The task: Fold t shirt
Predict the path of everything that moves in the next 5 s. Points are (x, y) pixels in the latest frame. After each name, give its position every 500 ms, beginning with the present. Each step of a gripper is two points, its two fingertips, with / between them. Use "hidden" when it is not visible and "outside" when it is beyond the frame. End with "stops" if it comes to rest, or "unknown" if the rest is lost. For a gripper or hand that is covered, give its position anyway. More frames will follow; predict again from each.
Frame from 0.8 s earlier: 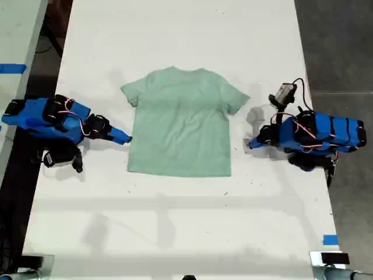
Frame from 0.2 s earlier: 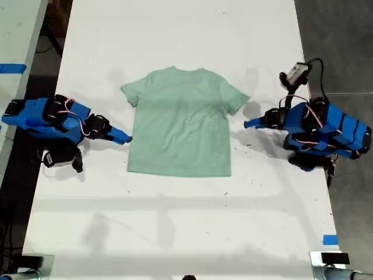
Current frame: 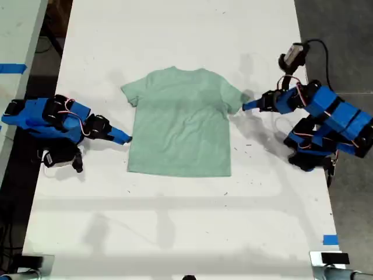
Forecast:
robot's right gripper: (256, 107)/(267, 110) (249, 94)/(259, 96) (228, 93)/(229, 93) (200, 109)/(203, 108) (229, 108)/(230, 108) (241, 141)/(241, 141) (246, 143)/(248, 144) stops

